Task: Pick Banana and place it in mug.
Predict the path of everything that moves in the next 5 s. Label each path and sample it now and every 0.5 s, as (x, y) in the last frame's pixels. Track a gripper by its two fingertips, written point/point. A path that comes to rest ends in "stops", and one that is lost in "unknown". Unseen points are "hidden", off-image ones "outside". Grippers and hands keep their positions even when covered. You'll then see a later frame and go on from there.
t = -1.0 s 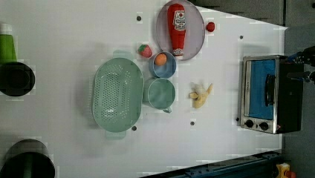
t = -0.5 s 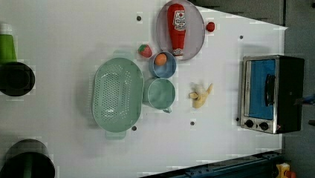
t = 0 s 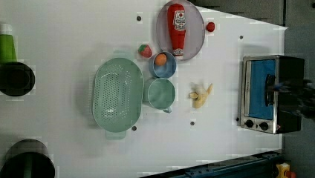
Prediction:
peeled toy banana: (200, 96) (200, 96) (200, 96) (201, 95) (202, 93) (225, 92) (256, 94) (242, 99) (203, 109) (171, 108) (161, 101)
robot gripper: (268, 88)/(283, 108) (229, 92)/(244, 103) (208, 94)/(222, 98) (199, 95)/(209, 98) (197, 96)/(201, 97) (218, 96)/(221, 97) (247, 99)/(250, 101) (234, 107)/(237, 108) (195, 115)/(198, 117) (164, 113)/(167, 114) (152, 106)/(161, 107)

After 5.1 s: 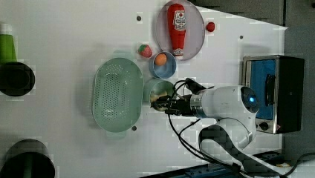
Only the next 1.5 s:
robot gripper: (151, 104)/(160, 105) (164, 95)/(177, 100) (229, 98)/(241, 109) (302, 98)/(311, 110)

